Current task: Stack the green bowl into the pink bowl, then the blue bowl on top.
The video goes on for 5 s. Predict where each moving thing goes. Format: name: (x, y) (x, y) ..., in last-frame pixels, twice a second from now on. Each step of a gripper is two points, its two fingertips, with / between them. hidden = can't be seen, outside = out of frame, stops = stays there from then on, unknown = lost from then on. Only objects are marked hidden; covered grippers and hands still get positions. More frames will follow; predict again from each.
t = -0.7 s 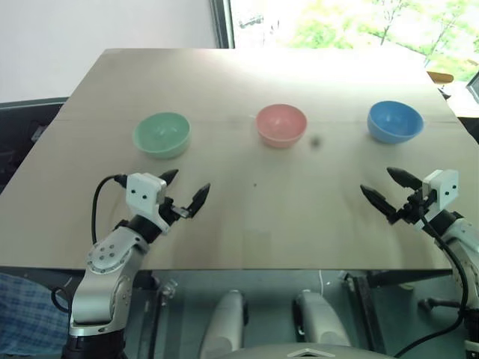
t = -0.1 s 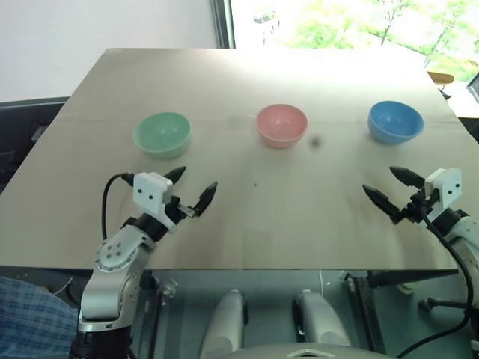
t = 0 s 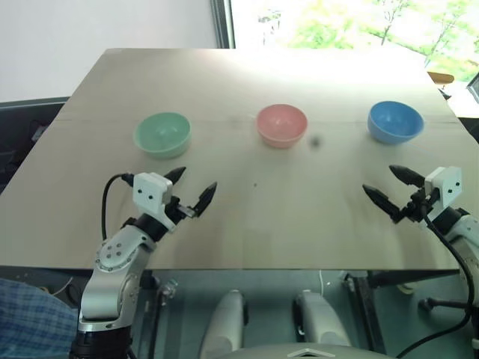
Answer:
pink bowl: (281, 126) (281, 126) (281, 126) (281, 126) (283, 119) (284, 134) (283, 156) (282, 167) stops
left gripper: (186, 167)/(217, 181) (181, 168)/(212, 182) (175, 169)/(207, 183) (169, 171)/(204, 185) (164, 173)/(201, 188) (171, 170)/(207, 187) (185, 164)/(217, 183) (195, 160)/(225, 181) (184, 145)/(213, 164) (174, 143)/(204, 161) (180, 146)/(195, 156)
right gripper: (389, 165)/(362, 184) (353, 150)/(333, 173) (316, 135)/(304, 163) (284, 123)/(277, 152) (282, 131)/(279, 144) (283, 154)/(280, 162) (285, 166)/(282, 182) (289, 145)/(283, 181) (340, 122)/(326, 160) (368, 120)/(351, 157) (373, 122)/(355, 159)

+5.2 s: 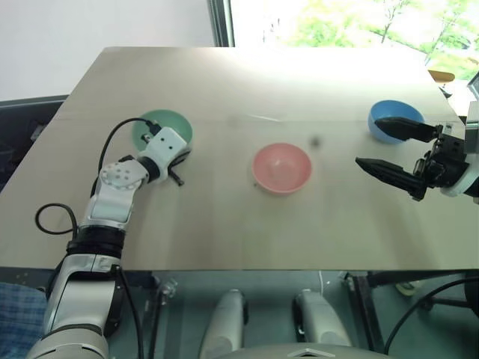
green bowl: (162, 133) (245, 117) (290, 141) (289, 163) (283, 164) stops
blue bowl: (395, 122) (395, 122) (395, 122) (395, 122) (395, 122) (395, 122) (395, 121) (392, 116) (384, 102) (317, 97) (283, 159)
left gripper: (184, 147)/(190, 150) (260, 140)/(264, 146) (306, 149)/(307, 165) (291, 136)/(298, 166) (241, 134)/(258, 162) (207, 148)/(229, 170) (208, 154)/(230, 176) (210, 155)/(232, 178) (212, 156)/(234, 179) stops
right gripper: (374, 121)/(356, 159) (374, 124)/(355, 161) (373, 126)/(353, 163) (369, 128)/(349, 164) (371, 116)/(348, 146) (371, 107)/(348, 131) (370, 115)/(354, 136) (366, 120)/(358, 132) (360, 116)/(356, 122) (308, 121)/(303, 132) (281, 129)/(278, 156)

